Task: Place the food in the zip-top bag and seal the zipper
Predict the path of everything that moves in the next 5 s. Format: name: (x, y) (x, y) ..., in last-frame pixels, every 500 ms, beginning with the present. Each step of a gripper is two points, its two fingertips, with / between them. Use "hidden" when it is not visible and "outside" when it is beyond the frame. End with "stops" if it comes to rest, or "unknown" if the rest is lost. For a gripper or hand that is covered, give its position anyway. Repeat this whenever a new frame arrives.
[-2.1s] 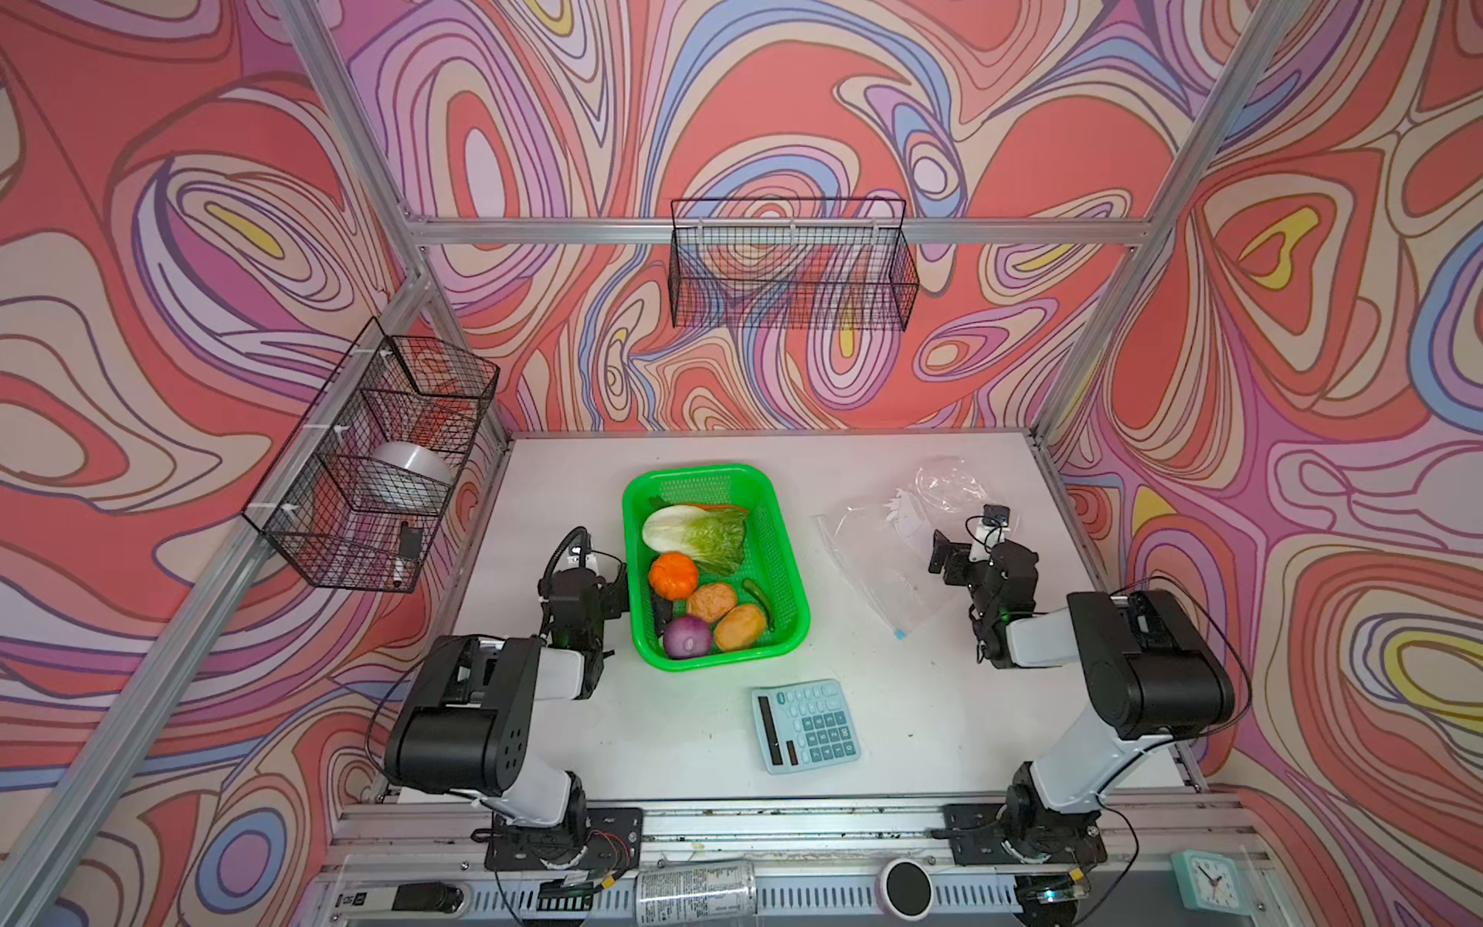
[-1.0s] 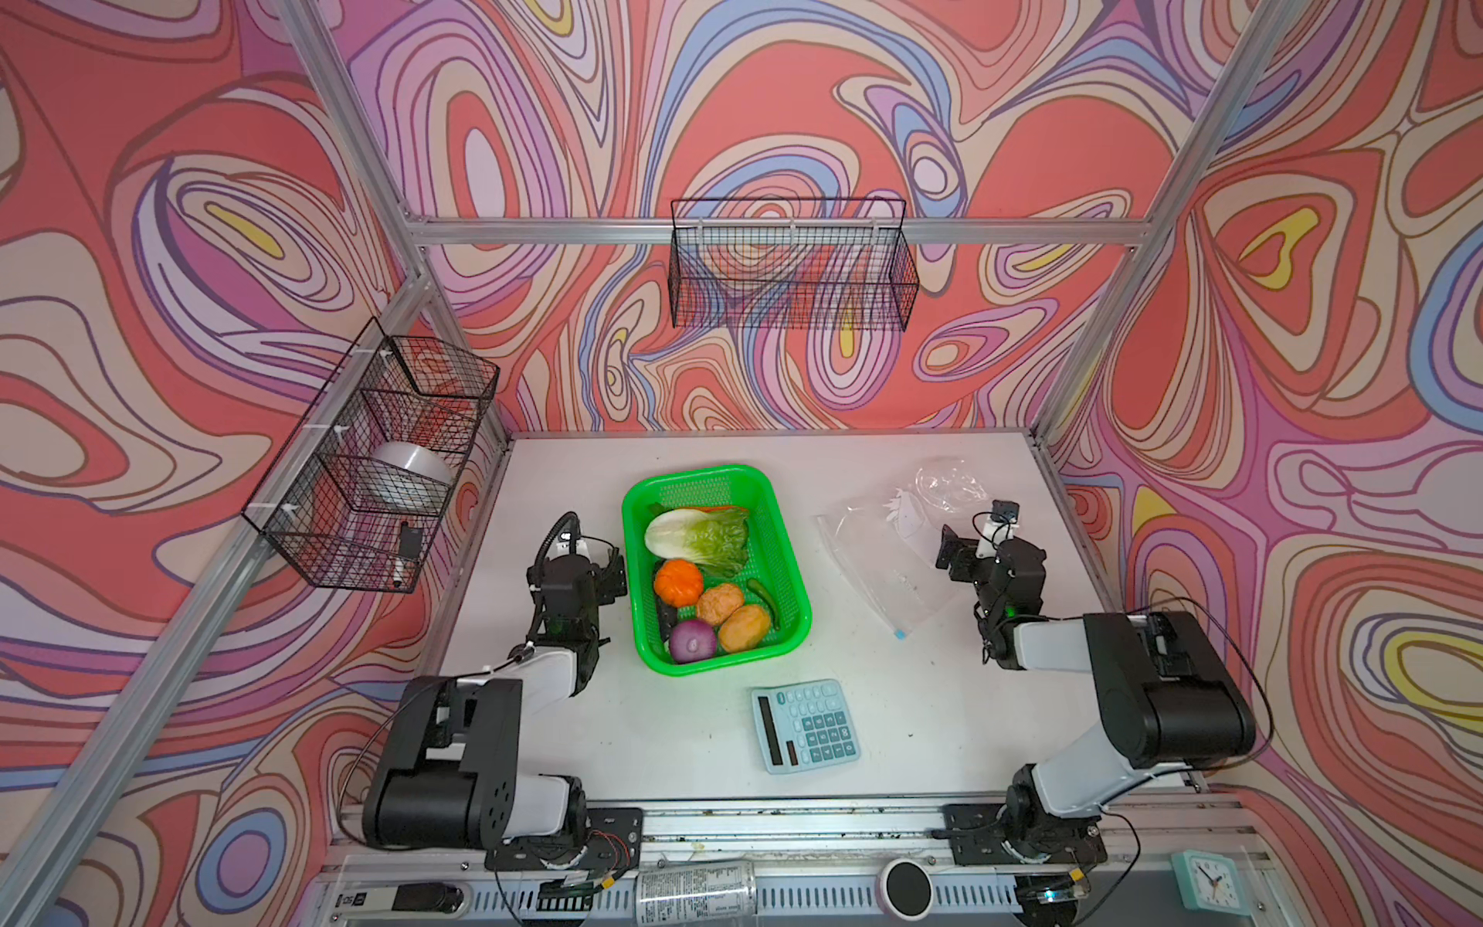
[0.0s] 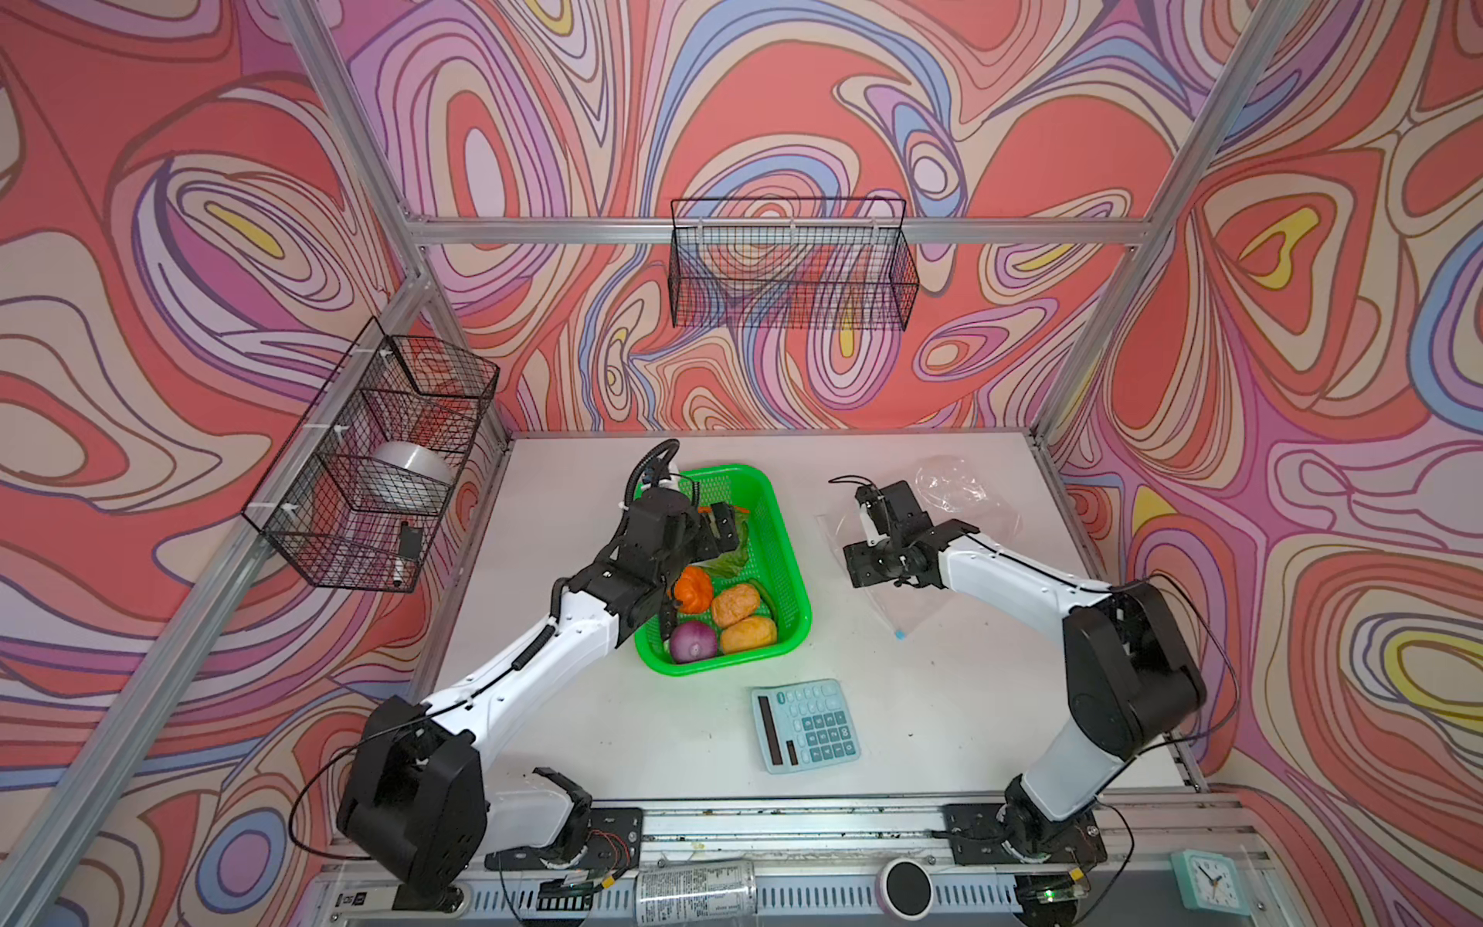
clear zip-top bag: (911, 540) (911, 540) (916, 538) (928, 516) (920, 504) (912, 505) (908, 517) (900, 524) stops
robot's left gripper: (676, 522)/(731, 509) (676, 526)/(729, 509) (691, 532)/(741, 514) (775, 519)/(824, 512) (820, 514)/(863, 512) (843, 499)/(845, 499) (823, 523)/(824, 523) (767, 513)/(814, 519) (681, 549)/(729, 552) (661, 576)/(711, 575) (670, 589)/(718, 584)
robot's right gripper: (849, 566)/(884, 557) (853, 573)/(881, 562) (870, 563)/(870, 563) (902, 491)/(902, 491) (884, 500)/(884, 500) (932, 489)/(932, 489) (924, 499)/(924, 499) (883, 507)/(883, 507) stops

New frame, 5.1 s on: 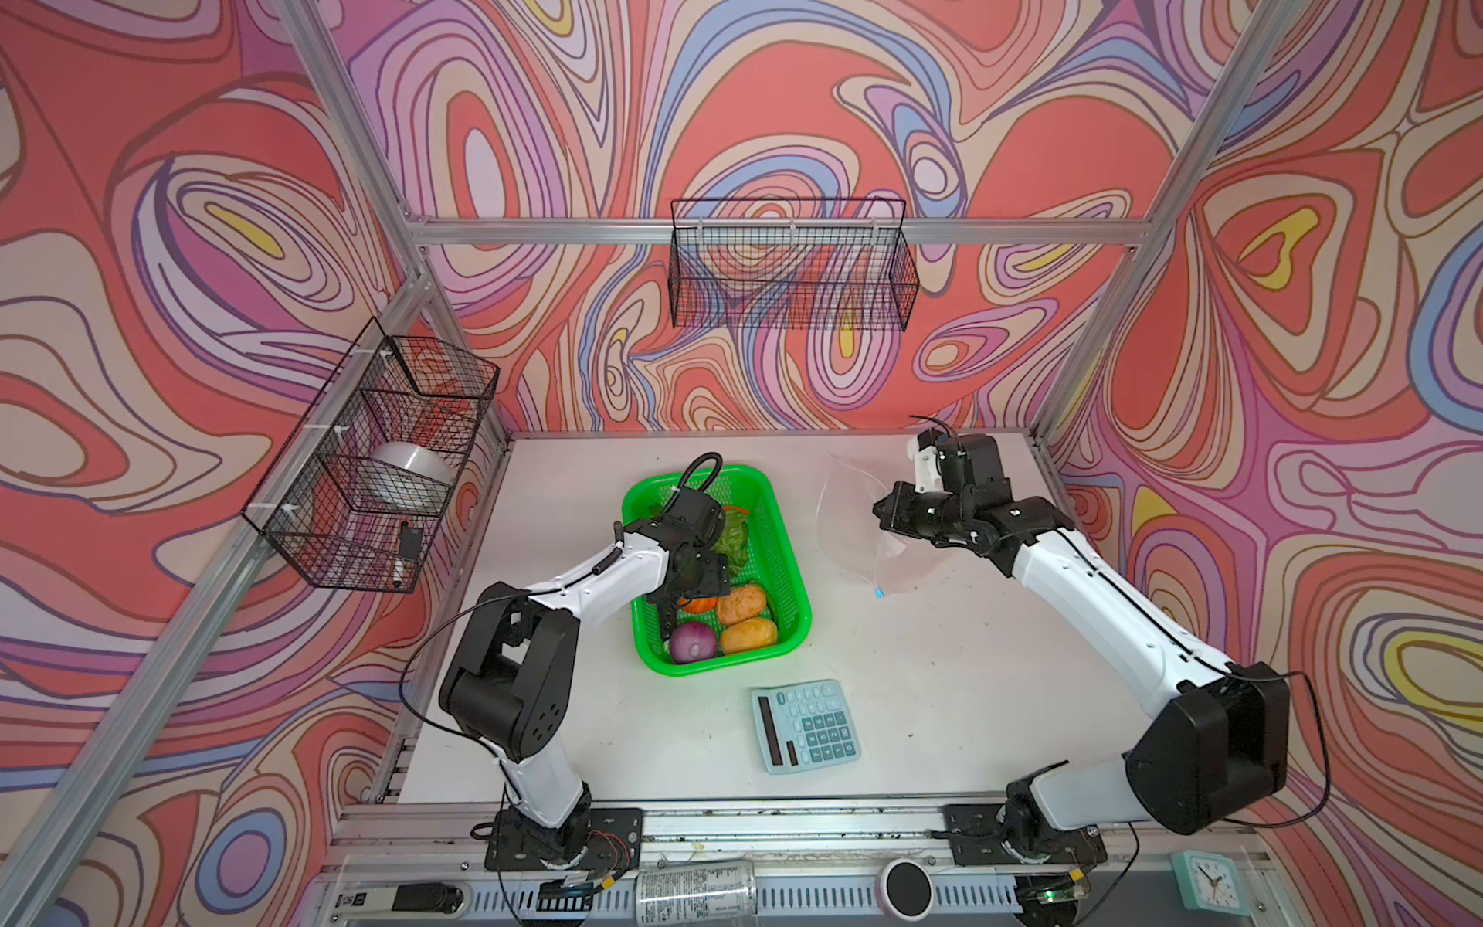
clear zip-top bag: (894, 524) (897, 524) (897, 524) (898, 524) (899, 524) (903, 526) (912, 535) (915, 545) stops
round orange fruit: (697, 591) (707, 593) (708, 593) (709, 592) (751, 558) (812, 525) (851, 512) (878, 533) (931, 577) (942, 577) (953, 577)
robot's left gripper: (671, 589)/(719, 584) (683, 598)/(734, 591) (685, 591)/(735, 588) (688, 592)/(729, 590) (693, 546)/(737, 540) (814, 503)/(852, 498) (840, 511)/(877, 504) (830, 514)/(871, 507) (813, 525)/(866, 519) (757, 501)/(816, 497) (708, 571)/(763, 567)

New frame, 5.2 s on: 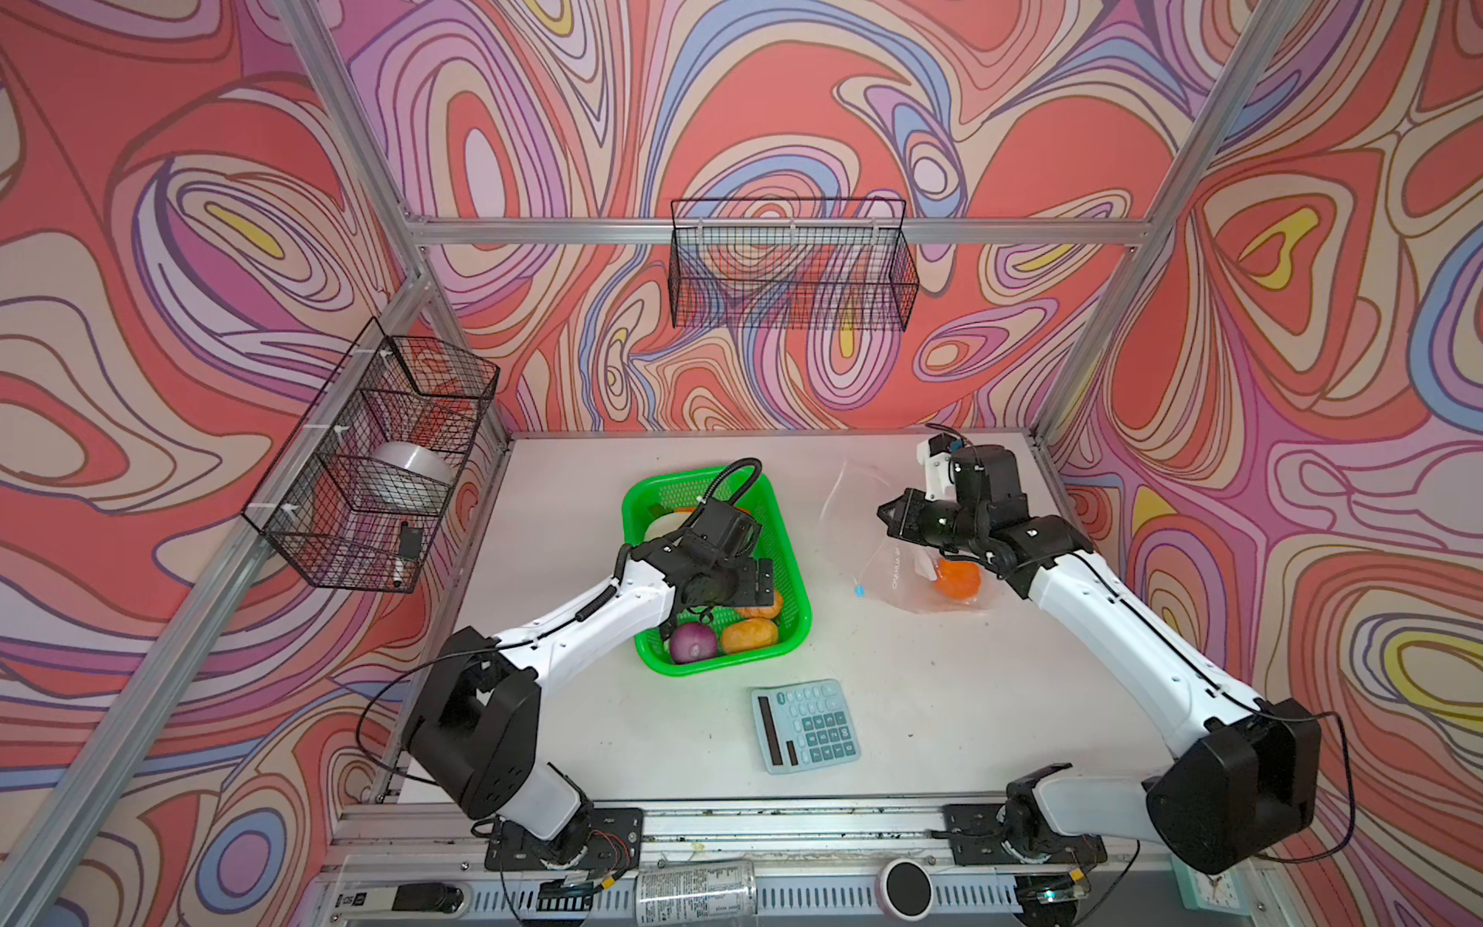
brown potato: (758, 600) (758, 600) (758, 600) (758, 600) (762, 591) (784, 543) (839, 512) (851, 521) (875, 557) (909, 577) (913, 577)
robot's left gripper: (715, 586)/(770, 585) (725, 601)/(779, 602) (729, 607)/(781, 608) (732, 599)/(783, 601) (733, 591)/(777, 593) (737, 533)/(784, 533) (829, 504)/(869, 501) (834, 526)/(873, 520) (813, 538)/(865, 531) (807, 530)/(860, 525) (741, 517)/(799, 526)

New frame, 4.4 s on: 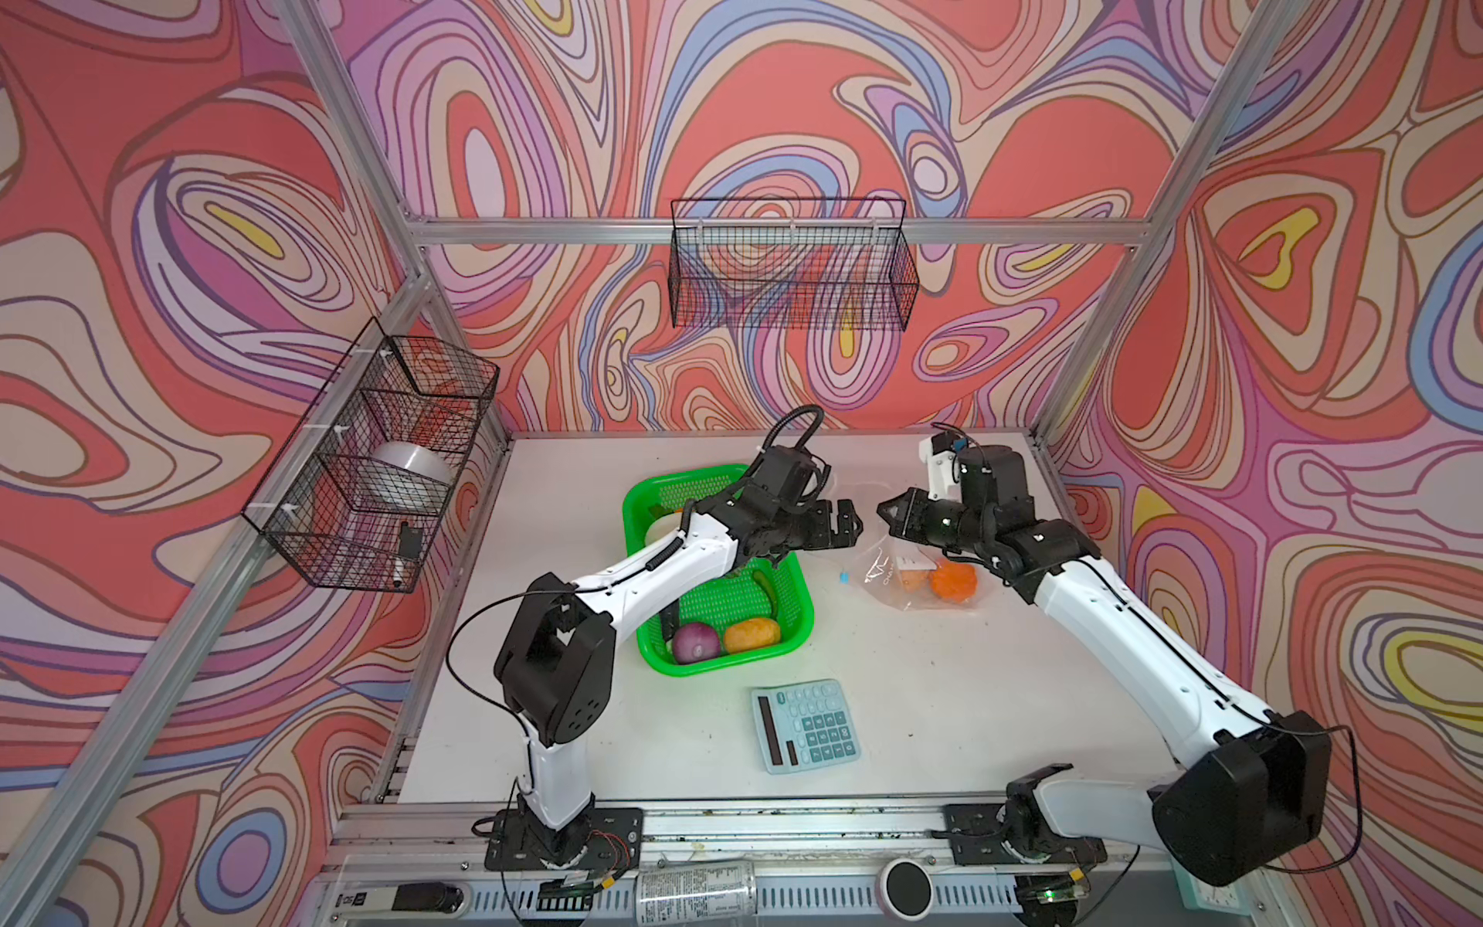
oblong yellow-orange potato: (751, 633) (751, 633) (751, 633) (751, 633) (748, 623) (745, 612) (742, 602) (782, 540) (840, 523) (850, 526) (845, 542)
robot's left gripper: (809, 533)/(862, 527) (751, 511)/(810, 517) (722, 562)/(772, 592) (735, 599)/(765, 631) (730, 613)/(758, 646) (733, 612)/(753, 635) (739, 587)/(756, 603) (771, 521)/(792, 532) (833, 499)/(853, 503) (840, 515)/(860, 517) (834, 529)/(855, 532)

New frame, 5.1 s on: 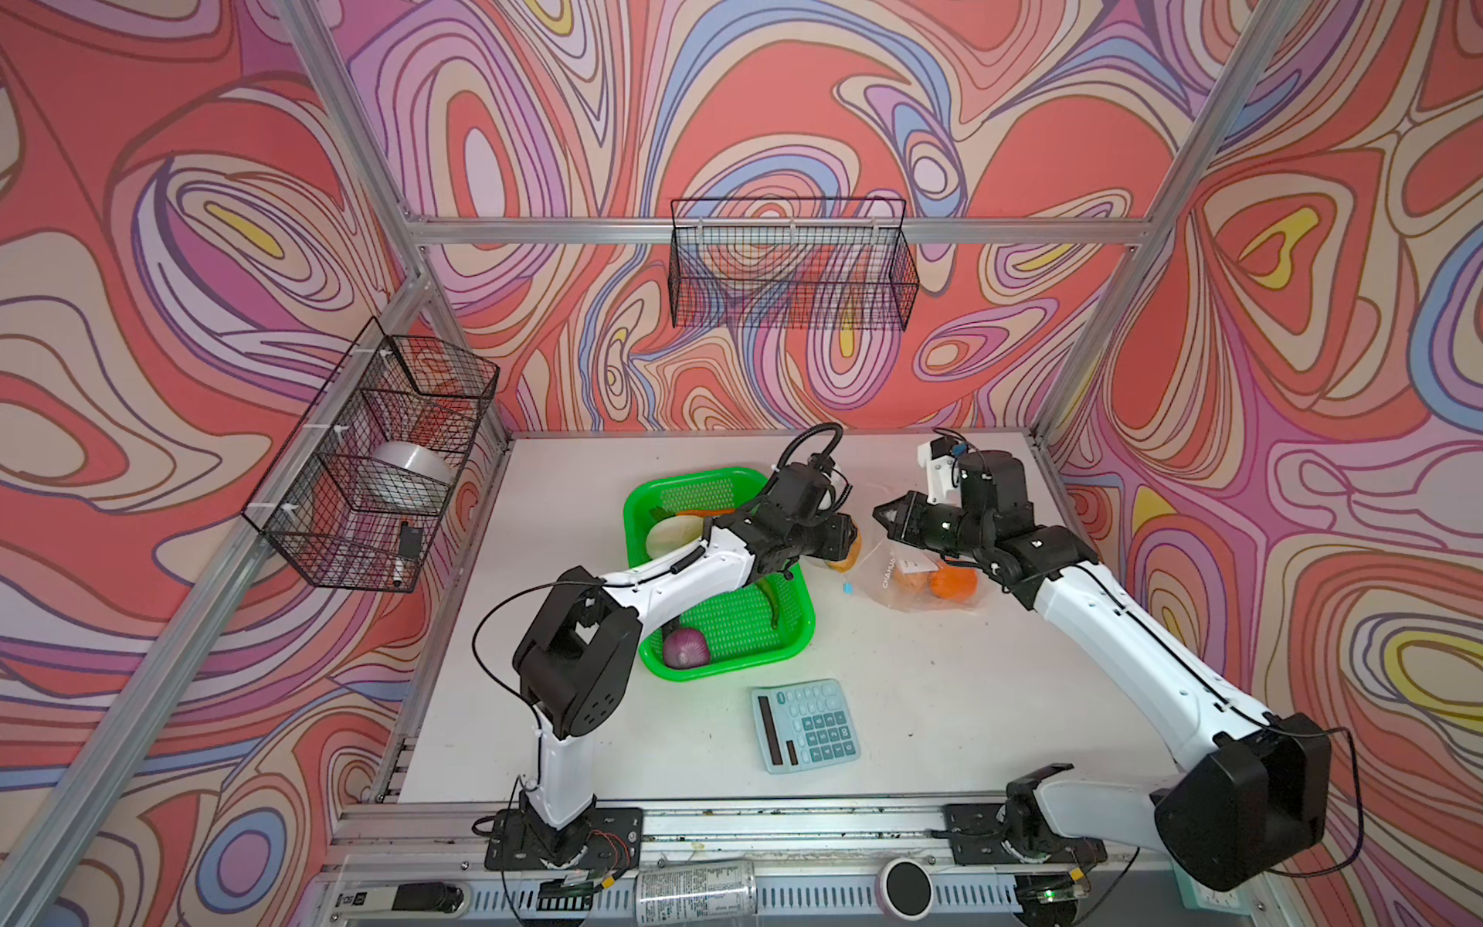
oblong yellow-orange potato: (843, 545) (887, 570) stops
green chili pepper: (767, 598) (767, 598) (767, 598) (767, 598) (767, 598) hidden hidden hidden hidden hidden (829, 507)
robot's left gripper: (831, 529)/(856, 533) (819, 536)/(856, 542) (766, 495)/(827, 505) (717, 555)/(772, 554) (737, 594)/(782, 593) (740, 594)/(774, 595) (736, 590)/(765, 592) (743, 593)/(759, 595) (752, 579)/(764, 580) (770, 534)/(781, 535) (838, 495)/(847, 496)

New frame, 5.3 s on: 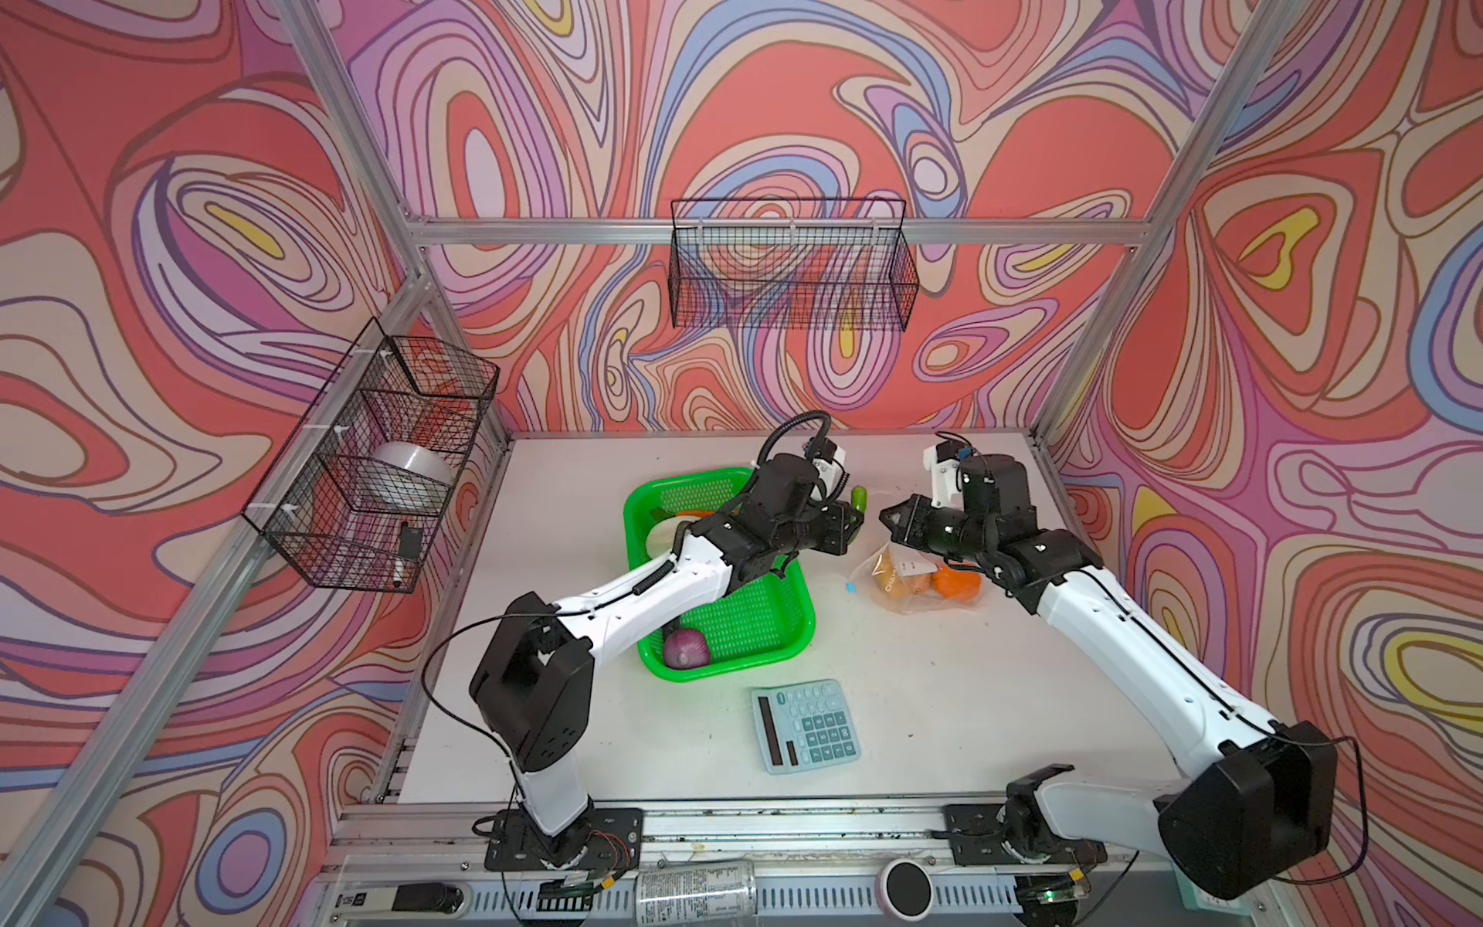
green chili pepper: (857, 510) (849, 532) (853, 546) (858, 559) stops
robot's left gripper: (854, 516)/(862, 518) (845, 536)/(854, 538) (820, 537)/(865, 546) (728, 520)/(790, 531) (657, 614)/(719, 624) (659, 634)/(719, 644) (678, 644)/(735, 654) (698, 624)/(755, 633) (678, 640)/(735, 650) (692, 648)/(733, 656) (696, 636)/(734, 645)

